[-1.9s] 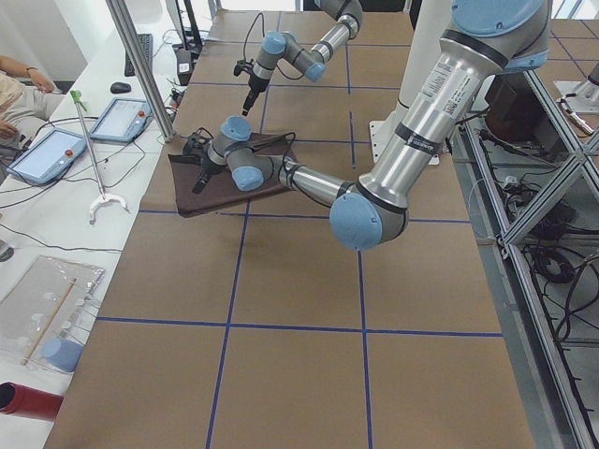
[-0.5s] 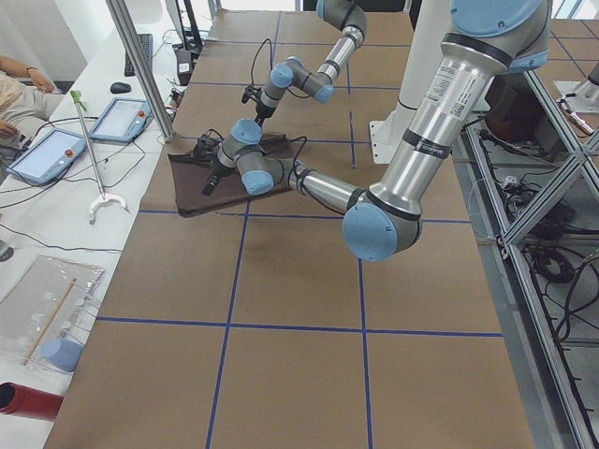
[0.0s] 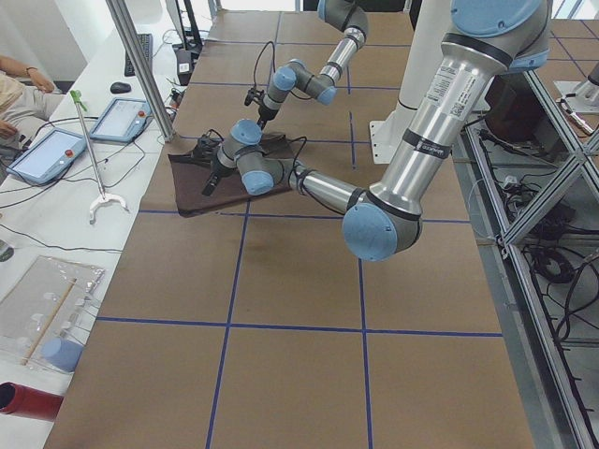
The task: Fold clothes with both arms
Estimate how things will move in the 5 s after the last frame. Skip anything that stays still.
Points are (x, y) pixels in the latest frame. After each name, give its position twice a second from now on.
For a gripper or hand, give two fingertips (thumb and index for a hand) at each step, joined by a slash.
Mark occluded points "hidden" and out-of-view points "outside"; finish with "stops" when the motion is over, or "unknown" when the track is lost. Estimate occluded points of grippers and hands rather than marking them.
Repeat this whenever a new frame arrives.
dark brown T-shirt: (233, 173) (233, 173) (233, 173) (234, 172) (256, 155) (276, 139) (281, 136) stops
human hand on the right: (41, 88)/(49, 92) (41, 88)/(49, 92) (41, 88)/(49, 92) (41, 88)/(49, 92) (41, 88)/(49, 92) (40, 87)/(47, 91) (25, 78)/(32, 83) (12, 71)/(18, 75) (8, 69)/(13, 73) stops
robot's left gripper: (204, 194)/(215, 175) (204, 194)/(215, 176) (205, 194)/(215, 176) (207, 193)/(216, 175) (209, 192)/(219, 174) (209, 192)/(219, 173) (210, 189)/(220, 170) (223, 179)/(231, 160) (227, 181)/(234, 161) stops
robot's right gripper: (254, 137)/(257, 130) (255, 138)/(258, 131) (257, 135)/(257, 135) (260, 132)/(260, 131) (281, 120)/(281, 120) (307, 108)/(307, 108) (316, 106)/(316, 104) (329, 112)/(324, 101) (336, 116)/(327, 106) (336, 117)/(330, 110) (337, 118)/(332, 111)

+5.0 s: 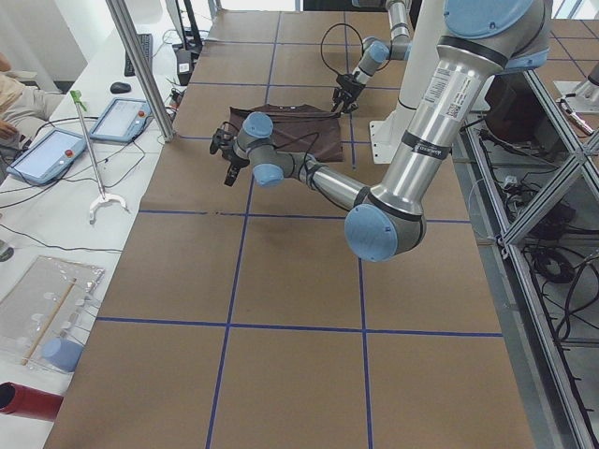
robot's right gripper: (337, 118)/(332, 112) (332, 114)/(332, 113) (332, 109)/(332, 109) (337, 109)/(337, 109) (340, 108)/(337, 101) (332, 108)/(327, 97) (307, 117)/(303, 103) (308, 115)/(304, 99) (310, 113)/(305, 98) (310, 113)/(306, 97) (309, 108)/(304, 92)

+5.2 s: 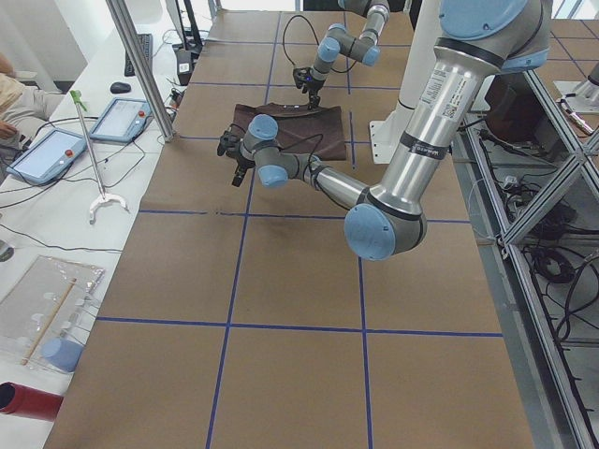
human hand on the right: (8, 70)/(13, 74) (8, 69)/(13, 73) (21, 72)/(27, 75) (35, 76)/(43, 78) (42, 79)/(49, 81) (45, 82)/(53, 85) (48, 85)/(55, 88) stops
robot's left gripper: (235, 184)/(242, 164) (235, 184)/(242, 165) (235, 184)/(242, 165) (235, 184)/(242, 165) (235, 183)/(242, 164) (253, 170)/(257, 149) (306, 162)/(304, 141) (345, 160)/(338, 144) stops
robot's right gripper: (309, 109)/(304, 94) (314, 114)/(309, 98) (316, 114)/(311, 99) (312, 109)/(307, 93) (308, 103)/(304, 87) (310, 101)/(308, 91) (312, 94)/(314, 89) (313, 95)/(319, 90) stops

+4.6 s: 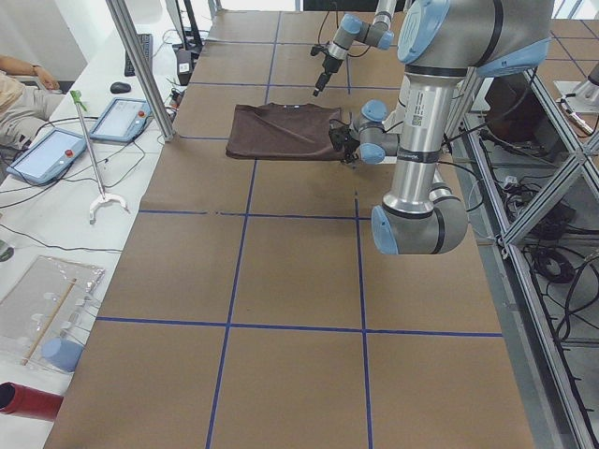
robot's right gripper: (314, 96)/(319, 91) (314, 96)/(319, 91) (314, 96)/(319, 91) (314, 96)/(319, 91) (314, 96)/(319, 91) (318, 99)/(323, 95) (327, 109)/(332, 105) (329, 110)/(337, 105) (333, 114)/(340, 109) stops

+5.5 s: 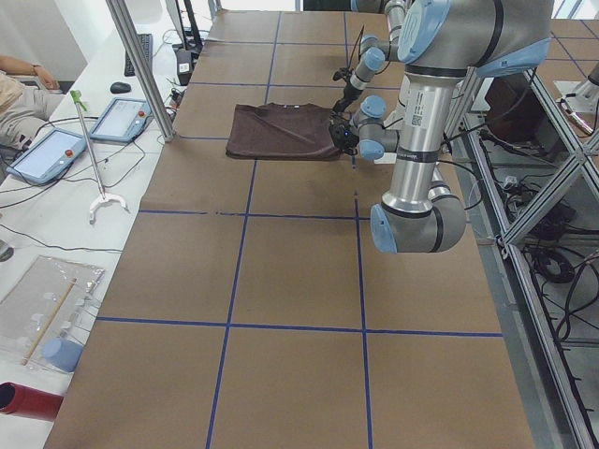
dark brown T-shirt: (287, 132) (287, 132) (287, 132) (287, 132) (286, 132) (290, 132) (302, 133) (306, 134) (301, 133) stops
robot's left gripper: (341, 151)/(341, 150) (341, 151)/(341, 150) (341, 151)/(341, 150) (341, 151)/(341, 150) (341, 150)/(341, 150) (344, 140)/(343, 139) (355, 123)/(354, 123) (336, 115)/(336, 114) (297, 119)/(297, 118) (276, 132)/(275, 131) (268, 146)/(268, 145)
robot's right gripper: (333, 117)/(341, 111) (333, 118)/(340, 113) (332, 118)/(339, 114) (331, 117)/(336, 115) (333, 116)/(333, 116) (336, 112)/(337, 112) (360, 96)/(361, 96) (345, 92)/(345, 91) (316, 96)/(317, 96) (296, 105)/(296, 105) (287, 114)/(287, 113)

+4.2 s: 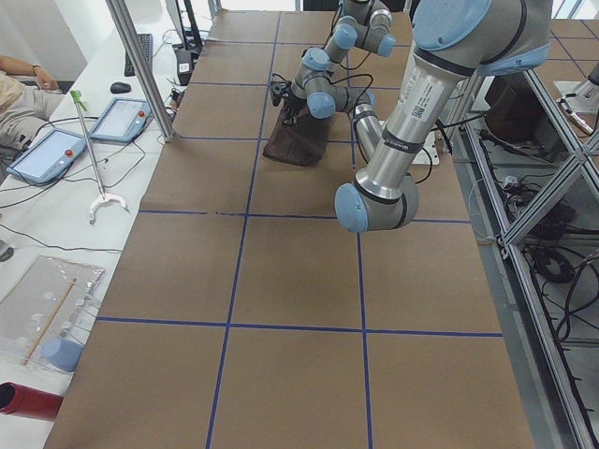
robot's left gripper: (285, 124)/(285, 123) (271, 138)/(271, 138) (266, 150)/(266, 149) (263, 154)/(263, 145) (261, 162)/(265, 144) (262, 163)/(265, 145) (262, 163)/(266, 145) (269, 160)/(270, 142) stops
robot's right gripper: (305, 100)/(306, 100) (290, 110)/(291, 110) (286, 115)/(286, 114) (283, 115)/(287, 112) (291, 122)/(297, 112) (288, 125)/(292, 112) (268, 112)/(273, 97) (259, 99)/(263, 86) stops

